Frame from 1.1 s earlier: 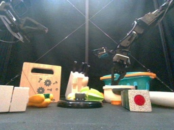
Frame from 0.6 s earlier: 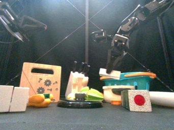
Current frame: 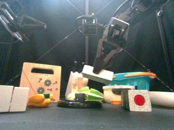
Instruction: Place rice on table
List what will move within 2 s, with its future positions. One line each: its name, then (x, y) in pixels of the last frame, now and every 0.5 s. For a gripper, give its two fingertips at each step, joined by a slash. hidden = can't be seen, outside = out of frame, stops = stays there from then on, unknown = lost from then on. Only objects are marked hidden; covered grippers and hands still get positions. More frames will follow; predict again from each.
white rice block: (97, 75) (93, 86) (93, 93) (93, 99) (97, 104)
right gripper: (95, 73)/(97, 73) (91, 85)/(93, 84) (91, 93)/(92, 92) (91, 100)/(93, 99) (94, 106)/(95, 104)

